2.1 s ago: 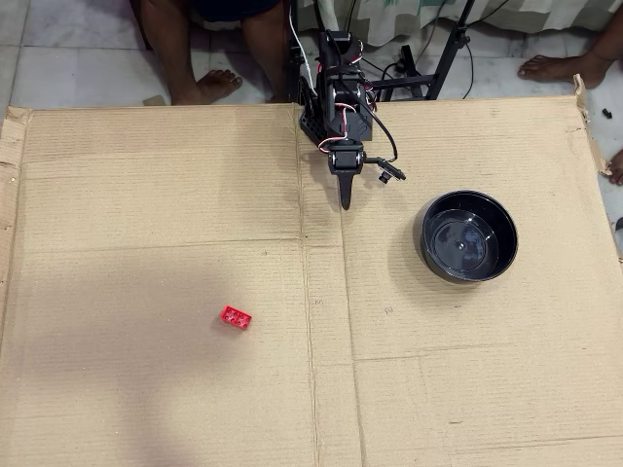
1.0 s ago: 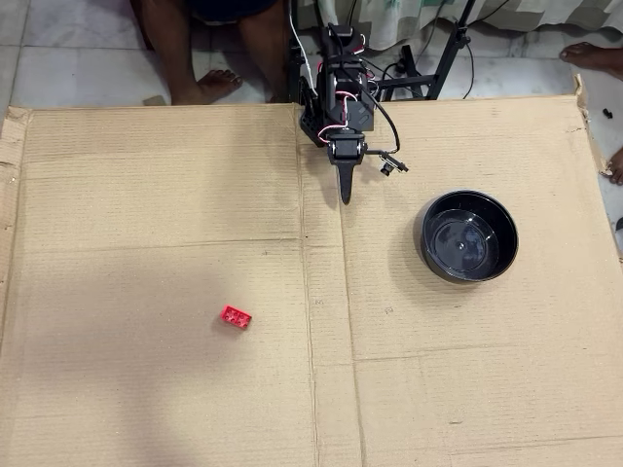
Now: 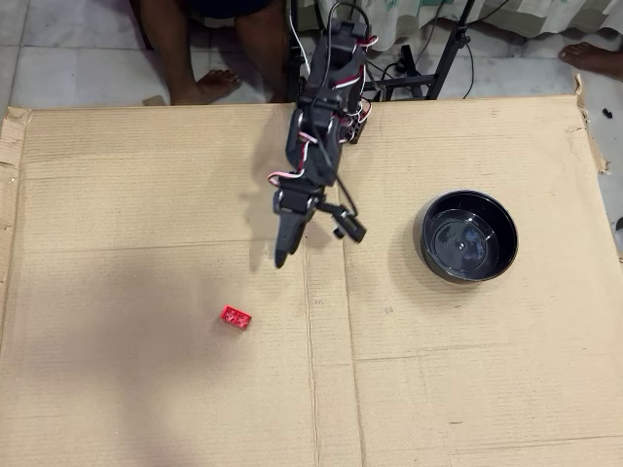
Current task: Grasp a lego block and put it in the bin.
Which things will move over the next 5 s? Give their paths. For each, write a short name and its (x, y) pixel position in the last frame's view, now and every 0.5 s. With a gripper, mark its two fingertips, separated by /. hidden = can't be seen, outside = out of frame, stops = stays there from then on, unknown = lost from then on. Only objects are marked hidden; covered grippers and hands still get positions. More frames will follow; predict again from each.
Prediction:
red lego block: (236, 317) (236, 317) (236, 317) (236, 317) (236, 317) (236, 317) (238, 313) (243, 307) (246, 303) stops
gripper: (291, 255)/(280, 269) (238, 282)/(218, 299) (238, 288)/(218, 309) (242, 290)/(222, 311) (241, 302)/(222, 324) (245, 311)/(227, 334) (246, 312)/(230, 332) (246, 312)/(237, 323) (266, 302)/(258, 314) (265, 302)/(257, 315) (244, 296)/(234, 308)

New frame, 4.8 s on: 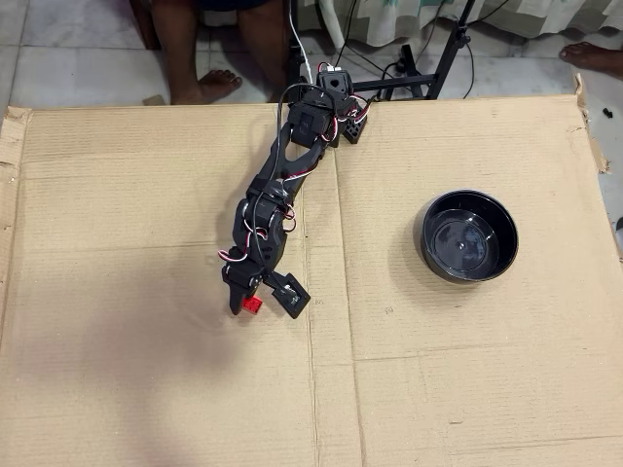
red lego block: (247, 302) (247, 302) (247, 301) (250, 297) (262, 300) (332, 275) (422, 240) (474, 212) (454, 219) (438, 227) (438, 227)
gripper: (245, 304)/(236, 315) (249, 288)/(234, 308) (248, 295)/(233, 314) (251, 296)/(241, 309) (253, 301)/(246, 310) (314, 289)/(311, 299) (414, 244)/(417, 254) (473, 207)/(478, 217) (480, 200)/(488, 219) (439, 213)/(439, 232) (368, 192)/(359, 207)

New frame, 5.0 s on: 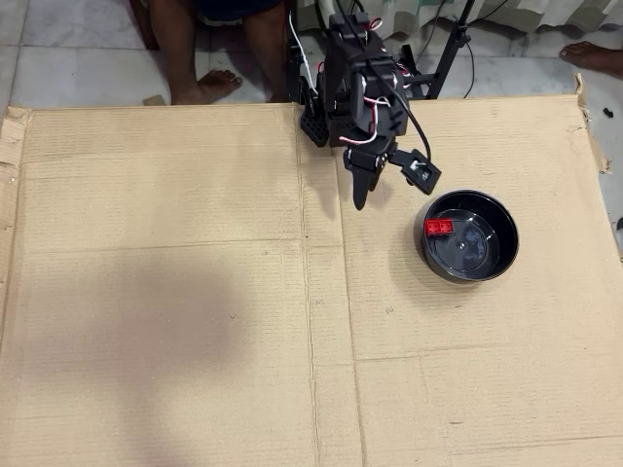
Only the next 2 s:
gripper: (371, 193)/(361, 208) (360, 194)/(354, 202) (360, 207)/(360, 211) stops

